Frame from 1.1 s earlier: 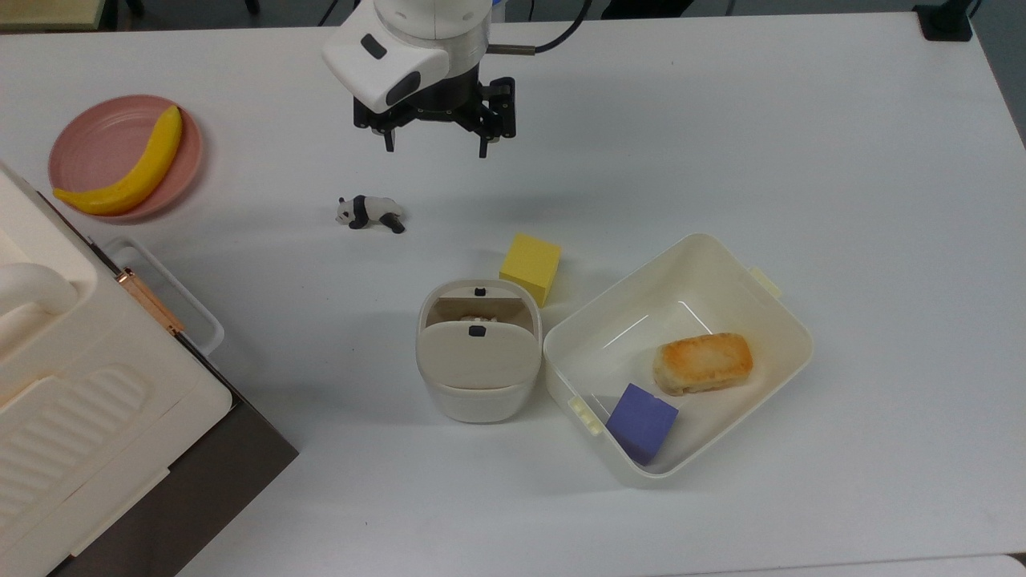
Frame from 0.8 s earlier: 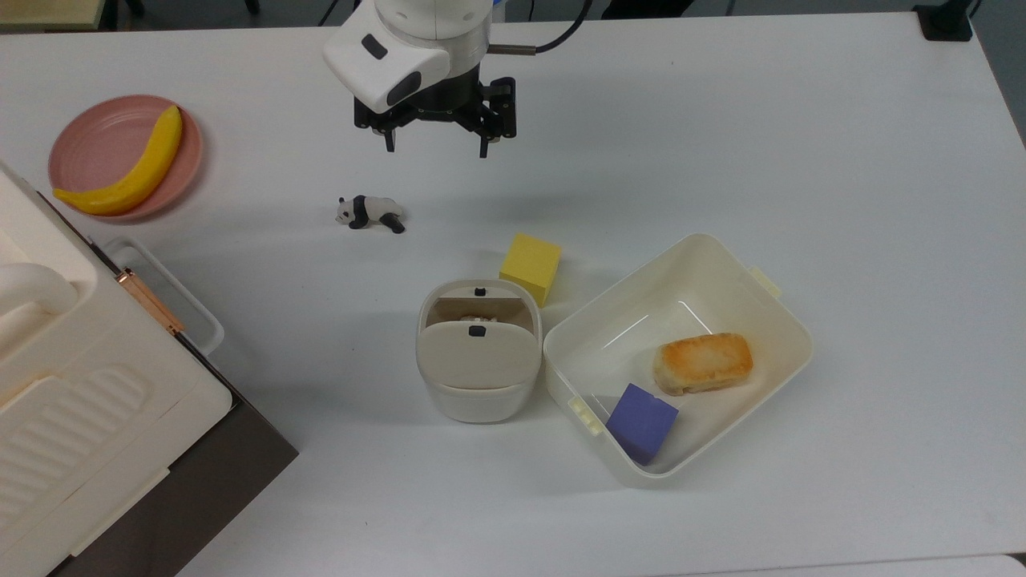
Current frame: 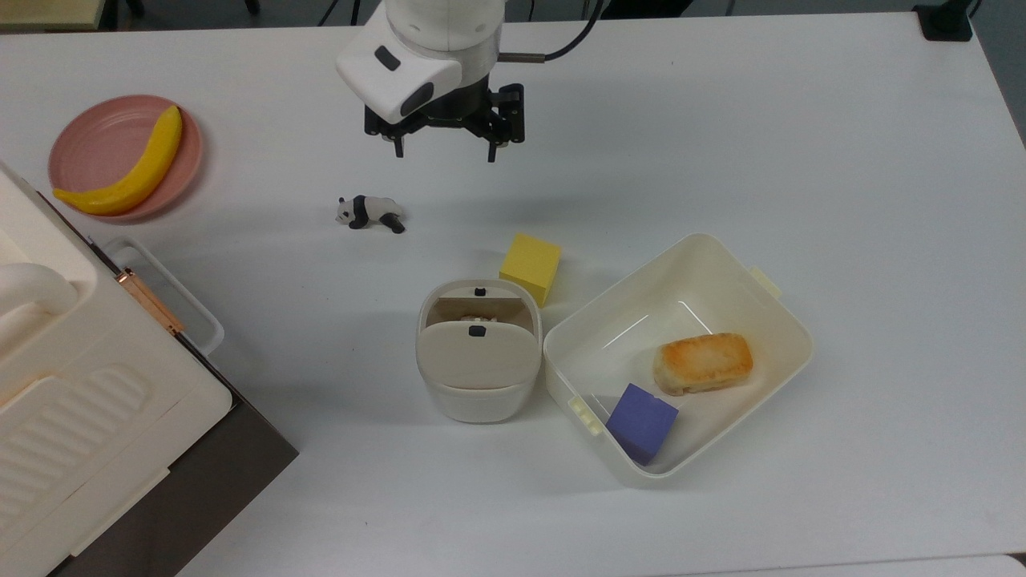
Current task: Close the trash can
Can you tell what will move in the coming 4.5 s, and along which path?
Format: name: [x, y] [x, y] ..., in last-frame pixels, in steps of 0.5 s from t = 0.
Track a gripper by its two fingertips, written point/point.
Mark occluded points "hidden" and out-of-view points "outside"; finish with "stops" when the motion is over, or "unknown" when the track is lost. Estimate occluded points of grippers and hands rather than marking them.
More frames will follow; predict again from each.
small white lidded trash can: [478, 351] [478, 351] [478, 351] [478, 351] [478, 351] [478, 351] [480, 350] [481, 346] [481, 329] [481, 329]
gripper: [405, 151]/[489, 156] [419, 172]/[497, 175] [473, 277]/[474, 277] [479, 325]/[480, 325] [478, 342]/[480, 342] [481, 342]/[482, 342] [491, 326]/[492, 326] [497, 321]/[498, 321] [449, 200]/[511, 198] [403, 180]/[487, 182]

